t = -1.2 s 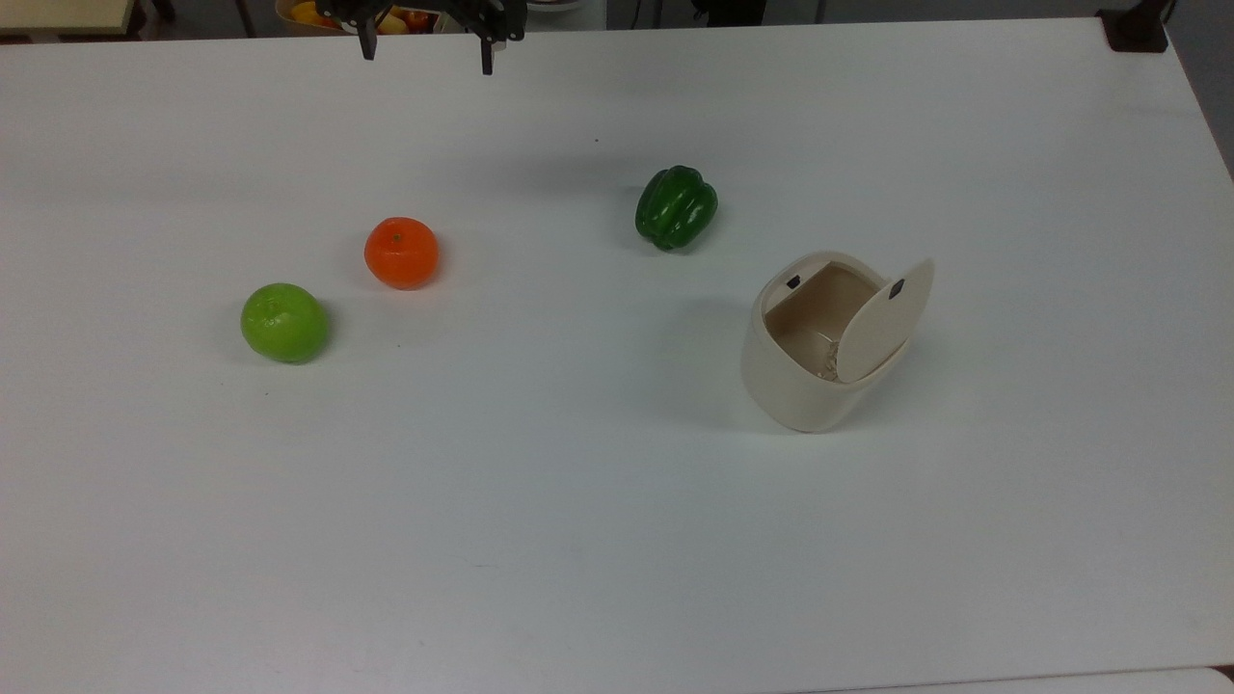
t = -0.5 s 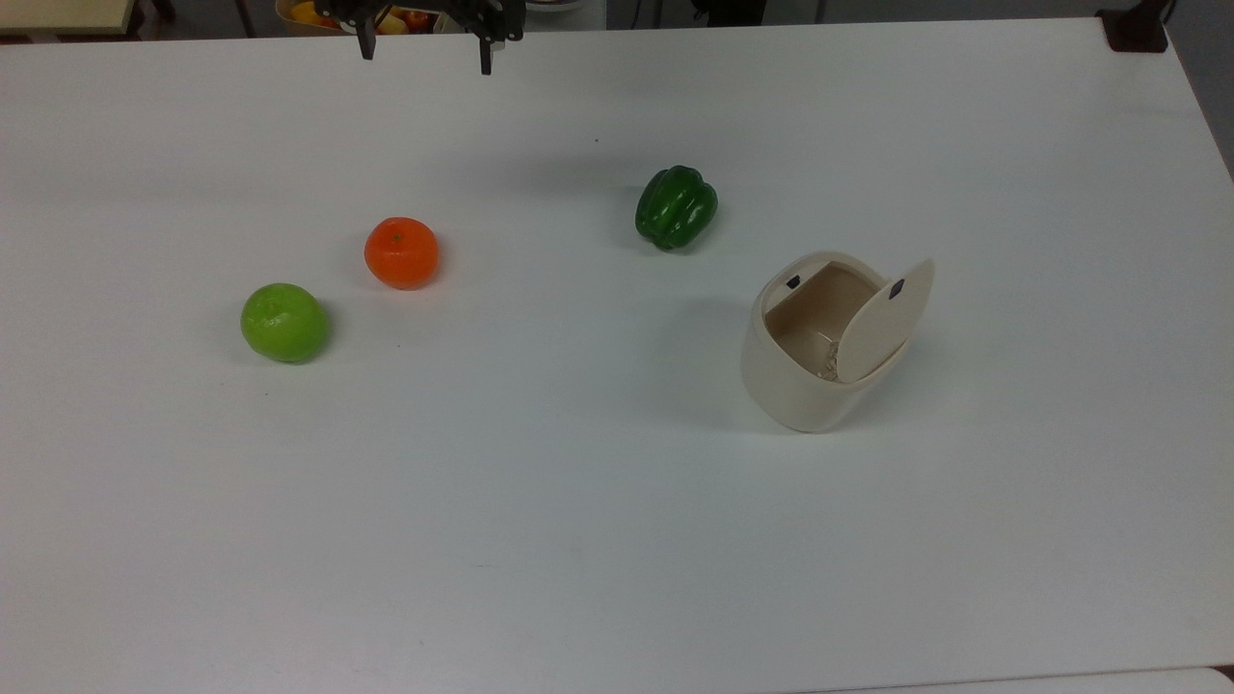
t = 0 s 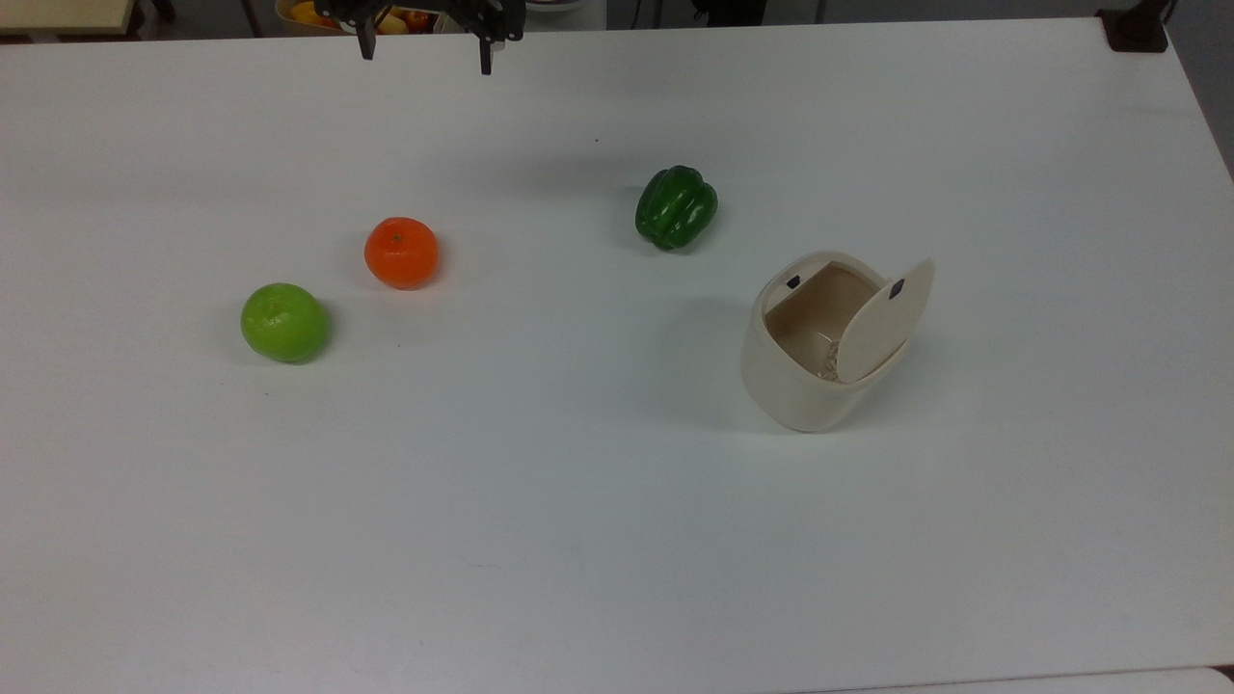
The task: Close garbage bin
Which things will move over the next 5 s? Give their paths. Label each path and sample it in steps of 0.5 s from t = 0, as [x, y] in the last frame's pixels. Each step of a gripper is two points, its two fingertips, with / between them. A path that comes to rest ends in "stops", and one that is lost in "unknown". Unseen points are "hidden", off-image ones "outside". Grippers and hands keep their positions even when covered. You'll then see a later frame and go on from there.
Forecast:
cream garbage bin lid: [885, 320] [885, 320] [885, 320] [885, 320] [885, 320] [885, 320] [885, 320] [885, 320] [880, 318] [866, 315] [851, 312]
gripper: [378, 53]/[484, 68] [396, 63]/[469, 73] [432, 72]/[433, 72] [457, 126]/[458, 126] [633, 215]/[635, 215] [816, 293]/[817, 293] [917, 302]/[918, 301] [931, 303]/[932, 302] [911, 301]/[911, 301] [885, 292]/[885, 292] [847, 284]/[848, 283]

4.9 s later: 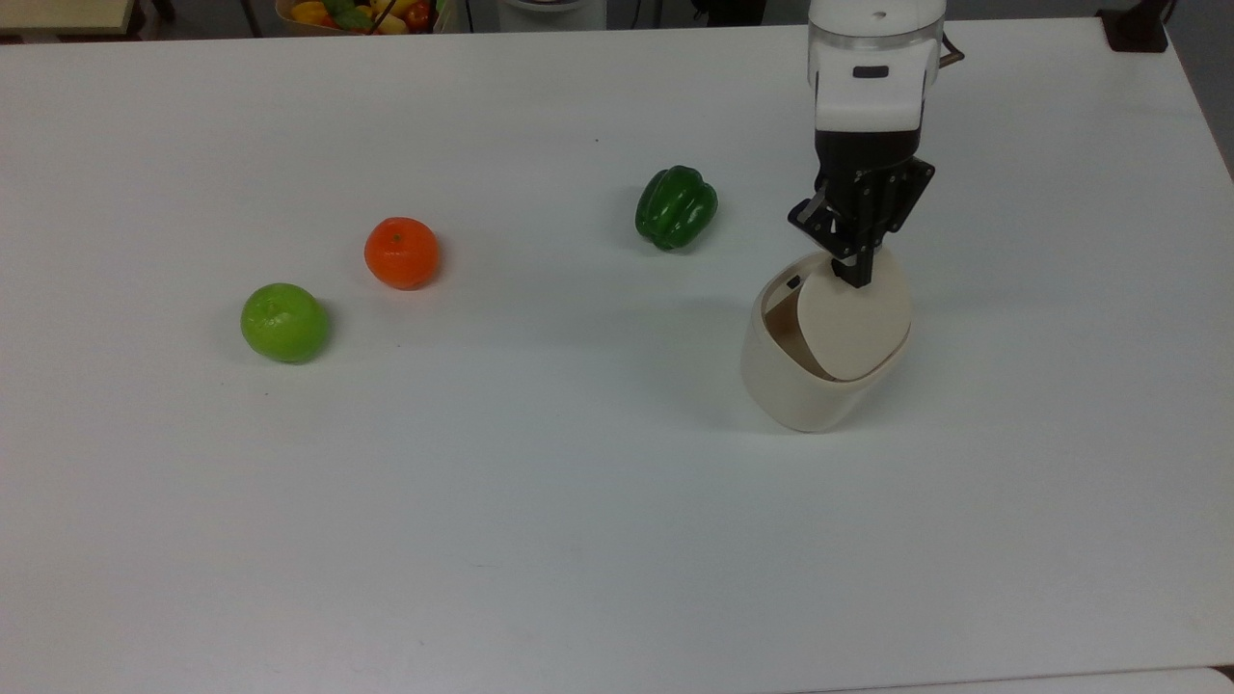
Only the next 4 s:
gripper: [857, 284]/[858, 284] [817, 279]/[818, 279] [806, 288]/[806, 288] [804, 292]/[805, 291] [804, 292]/[805, 291] [806, 288]/[807, 287] [712, 204]/[712, 203] [533, 128]/[534, 128] [450, 64]/[466, 65]

